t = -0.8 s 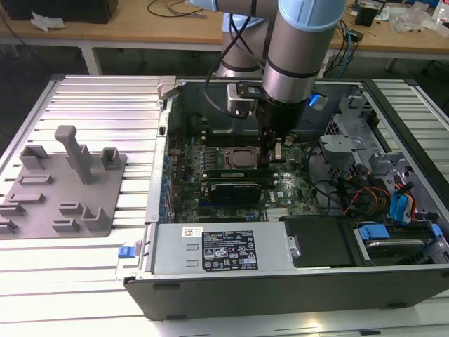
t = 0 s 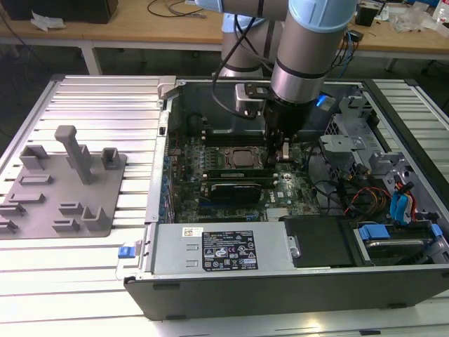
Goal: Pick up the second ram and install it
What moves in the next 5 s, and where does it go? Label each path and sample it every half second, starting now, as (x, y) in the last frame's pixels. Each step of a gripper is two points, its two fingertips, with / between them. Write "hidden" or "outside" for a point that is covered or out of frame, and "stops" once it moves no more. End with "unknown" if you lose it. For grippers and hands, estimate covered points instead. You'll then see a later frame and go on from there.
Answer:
gripper: (265, 178)/(265, 178) (265, 179)/(265, 179) (264, 179)/(264, 179) (264, 180)/(264, 180) (264, 181)/(264, 181) (265, 177)/(265, 177) (266, 172)/(266, 172) (264, 172)/(264, 172) (255, 172)/(255, 172) (235, 173)/(235, 173) (222, 175)/(222, 175)

